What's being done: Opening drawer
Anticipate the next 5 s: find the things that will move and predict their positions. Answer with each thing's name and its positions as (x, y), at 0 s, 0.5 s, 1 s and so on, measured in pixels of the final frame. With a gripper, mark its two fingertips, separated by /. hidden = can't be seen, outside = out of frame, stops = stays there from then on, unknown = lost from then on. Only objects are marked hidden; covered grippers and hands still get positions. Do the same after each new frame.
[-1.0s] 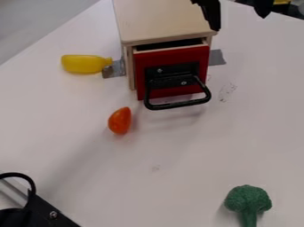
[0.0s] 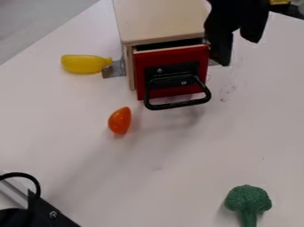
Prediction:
red wooden drawer with black handle: (171, 73) (171, 73) (171, 73) (171, 73) (171, 73) (171, 73) (171, 73) (170, 74) (170, 76) (170, 78) (171, 80)
black robot gripper: (225, 65)/(254, 42) (218, 81)/(241, 55) (196, 90)/(214, 65) (187, 100)/(204, 76) (179, 109)/(193, 88) (176, 116)/(187, 97) (179, 115)/(184, 105) (178, 115)/(182, 106) (178, 119)/(181, 110) (178, 121)/(182, 112) (179, 126)/(183, 117)

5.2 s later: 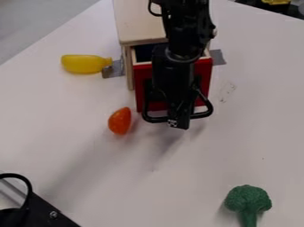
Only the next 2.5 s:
red wooden drawer with black handle: (171, 82) (173, 85) (176, 89) (178, 90) stops
black robot gripper: (180, 128)/(183, 118) (181, 135)/(186, 125) (188, 145)/(194, 134) (193, 133)/(212, 120) (196, 107)/(237, 92) (209, 64)/(257, 56)

